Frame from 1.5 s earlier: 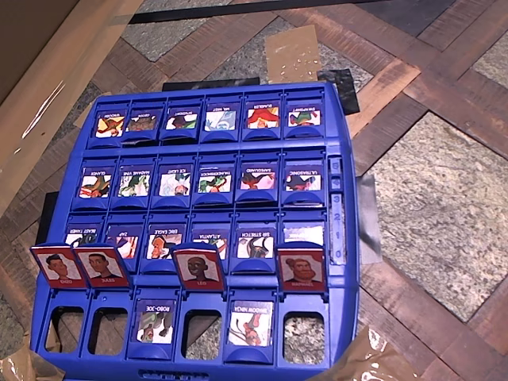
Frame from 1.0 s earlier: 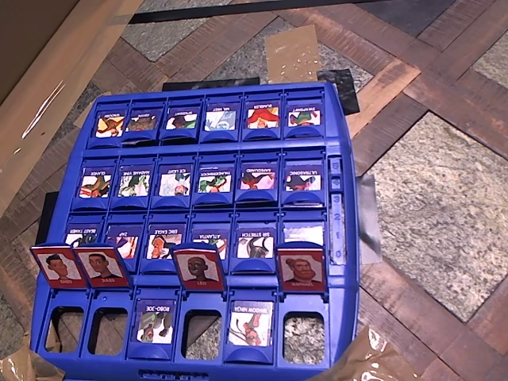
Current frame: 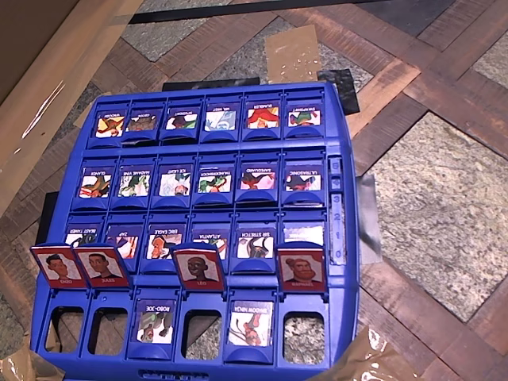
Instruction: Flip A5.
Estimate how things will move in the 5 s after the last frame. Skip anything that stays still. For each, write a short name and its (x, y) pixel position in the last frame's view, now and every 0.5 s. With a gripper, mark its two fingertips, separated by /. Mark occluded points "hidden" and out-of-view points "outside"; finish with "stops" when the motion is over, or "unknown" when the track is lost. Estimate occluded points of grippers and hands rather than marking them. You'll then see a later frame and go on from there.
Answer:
Raphael character card flap: (302, 268) (302, 268) (302, 268) (302, 268) (302, 268) (302, 268) (302, 268) (302, 268) (302, 268) (304, 305) (305, 330)
red robot gripper: outside outside outside outside (149, 119)/(149, 110) (182, 140)/(182, 131) (238, 176)/(238, 167) (283, 211)/(283, 201) (290, 239)/(290, 230) (297, 272)/(297, 262) (296, 268)/(296, 258)

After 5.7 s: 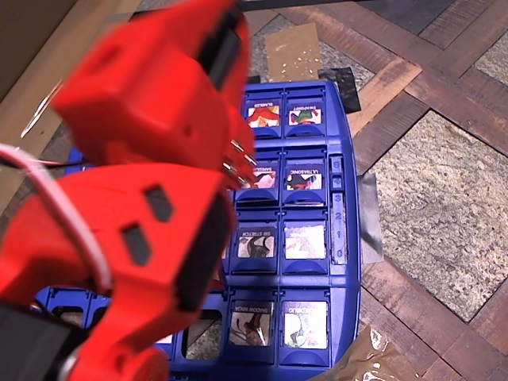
red robot gripper: (224, 200)/(227, 190) (90, 206)/(92, 196) (9, 259)/(12, 249) outside outside outside outside outside outside outside outside

